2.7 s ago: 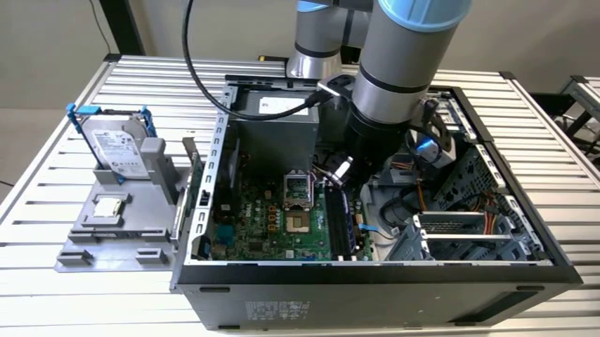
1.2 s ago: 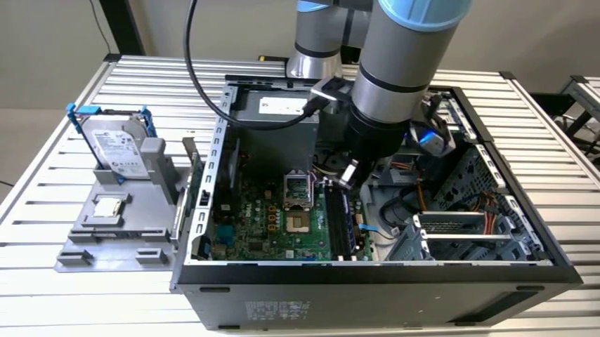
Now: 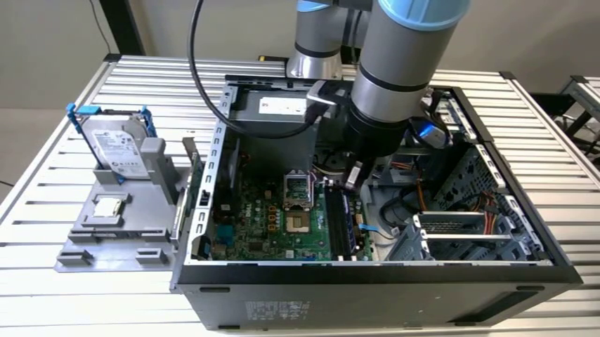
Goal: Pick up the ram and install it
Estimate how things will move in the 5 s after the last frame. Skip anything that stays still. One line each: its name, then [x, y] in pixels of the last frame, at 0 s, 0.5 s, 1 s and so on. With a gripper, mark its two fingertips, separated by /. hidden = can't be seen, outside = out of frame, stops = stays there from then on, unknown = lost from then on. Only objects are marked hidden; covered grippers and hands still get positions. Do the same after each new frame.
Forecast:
gripper: [350, 194]/[350, 194] [349, 193]/[349, 193] [349, 193]/[349, 193] [350, 194]/[350, 194] [350, 194]/[350, 194] [350, 194]/[350, 194] [350, 195]/[350, 195] [350, 200]/[350, 200] [350, 202]/[350, 202] [351, 208]/[351, 208] [350, 211]/[350, 211]

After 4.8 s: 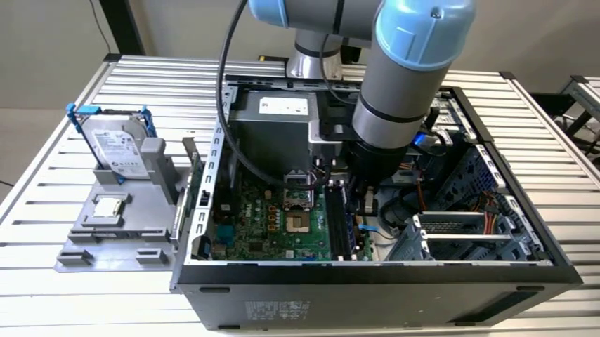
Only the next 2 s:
gripper: [351, 210]/[351, 210] [350, 212]/[350, 212] [353, 205]/[353, 205] [356, 197]/[356, 197] [359, 188]/[359, 188]

